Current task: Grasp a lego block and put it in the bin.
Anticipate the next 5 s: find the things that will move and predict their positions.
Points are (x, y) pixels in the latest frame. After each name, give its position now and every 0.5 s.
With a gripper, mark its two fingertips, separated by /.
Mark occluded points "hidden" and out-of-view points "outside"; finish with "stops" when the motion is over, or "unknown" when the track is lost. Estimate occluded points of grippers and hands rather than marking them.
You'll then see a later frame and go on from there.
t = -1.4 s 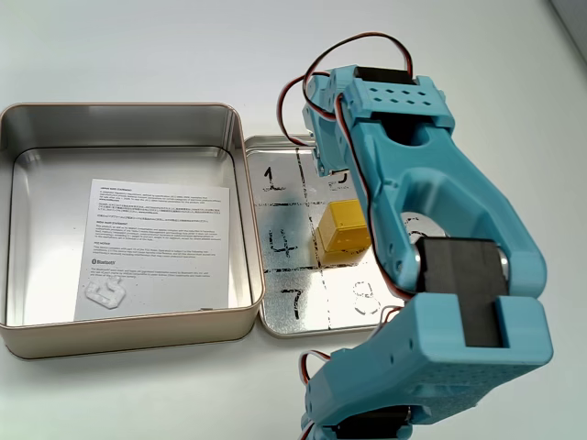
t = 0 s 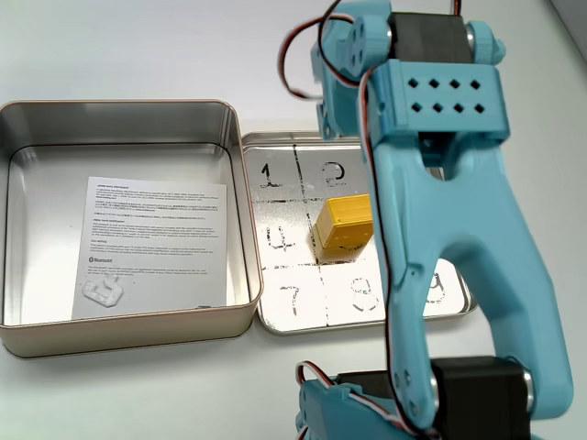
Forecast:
yellow lego block: (345, 225) (345, 225) (345, 225) (345, 225) (345, 225) (345, 225) (347, 223) (263, 141) (180, 60) (141, 42) (169, 121)
light blue robot gripper: (345, 119)/(345, 106) (347, 173)/(348, 137) (348, 227)/(351, 168) (347, 260)/(350, 191) (342, 265)/(345, 201) (344, 269)/(345, 212) (346, 246)/(346, 211) (270, 162)/(261, 130) (194, 79)/(177, 49) (158, 62)/(136, 32) (183, 143)/(161, 111)

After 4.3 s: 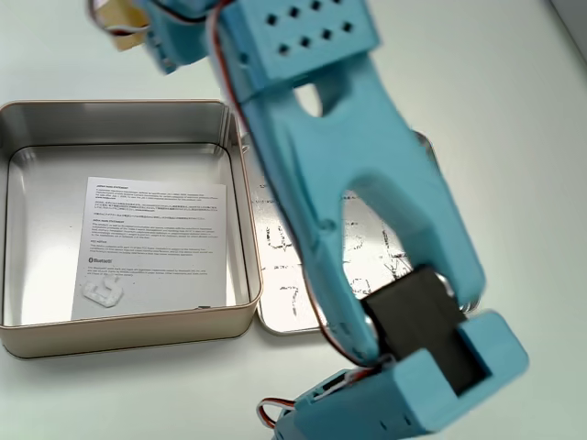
yellow lego block: (130, 11) (158, 89) (185, 168) (200, 216) (195, 220) stops
light blue robot gripper: (149, 29)/(127, 0) (173, 111)/(151, 79) (197, 192)/(176, 158) (210, 245)/(186, 202) (207, 255)/(173, 193) (198, 210)/(152, 133) (275, 63)/(253, 21) (332, 92)/(326, 25) (331, 114)/(328, 56) (318, 122)/(315, 87) (308, 128)/(305, 112)

